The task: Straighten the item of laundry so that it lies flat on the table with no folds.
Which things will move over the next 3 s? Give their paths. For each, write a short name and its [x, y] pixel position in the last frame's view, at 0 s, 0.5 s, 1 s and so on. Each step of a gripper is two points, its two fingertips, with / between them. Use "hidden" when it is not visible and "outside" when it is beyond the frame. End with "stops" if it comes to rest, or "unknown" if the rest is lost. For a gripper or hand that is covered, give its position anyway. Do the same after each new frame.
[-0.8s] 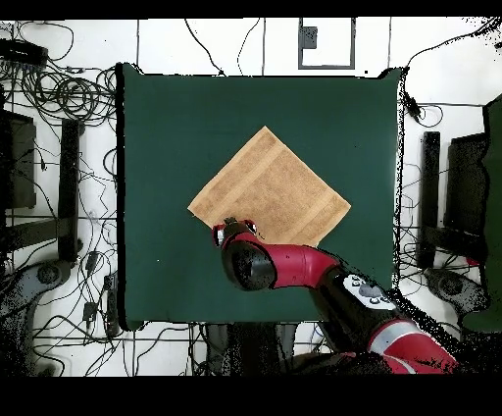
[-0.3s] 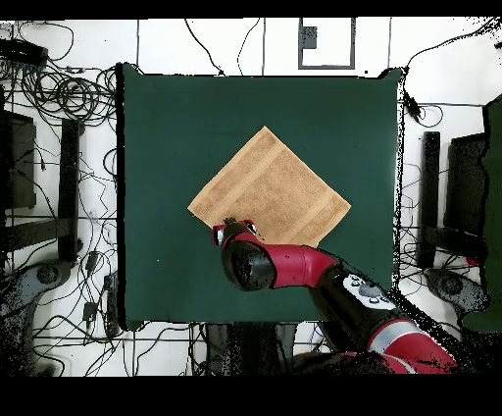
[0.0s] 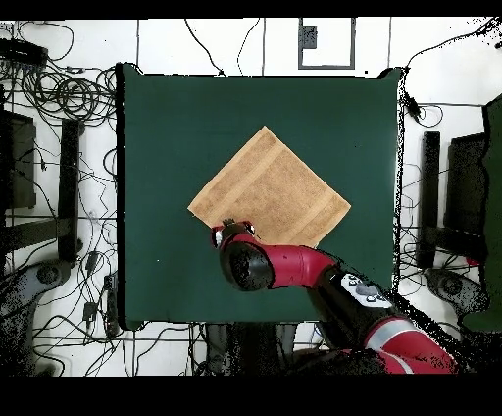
red robot gripper: [225, 235]/[243, 232] [221, 239]/[239, 235] [230, 237]/[241, 235] [238, 235]/[242, 234] [241, 231]/[245, 230] [240, 233]/[243, 232] [240, 236]/[244, 235]

